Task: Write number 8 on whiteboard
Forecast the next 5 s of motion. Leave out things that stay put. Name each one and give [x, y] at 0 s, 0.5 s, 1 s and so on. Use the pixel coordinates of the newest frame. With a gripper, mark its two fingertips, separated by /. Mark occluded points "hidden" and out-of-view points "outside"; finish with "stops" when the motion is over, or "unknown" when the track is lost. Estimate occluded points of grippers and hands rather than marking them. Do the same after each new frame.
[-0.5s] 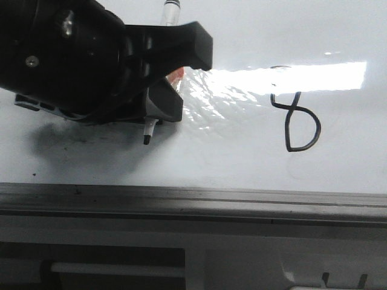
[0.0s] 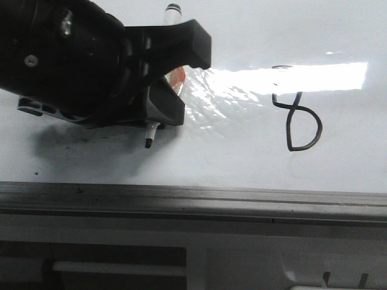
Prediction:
white marker with taped red piece: [163, 75] [163, 79] [162, 82] [161, 85] [161, 85] [161, 85] [165, 85] [178, 85] stops
black robot gripper: [204, 53]/[178, 114] [178, 35]/[137, 84] [153, 17]/[96, 55] [110, 1]/[53, 29] [30, 21]/[25, 37] [32, 24]/[28, 40] [19, 25]/[15, 41] outside outside outside outside

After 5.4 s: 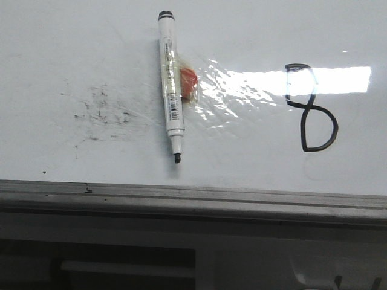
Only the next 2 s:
white marker with taped red piece: [173, 85] [170, 85] [155, 86] stops

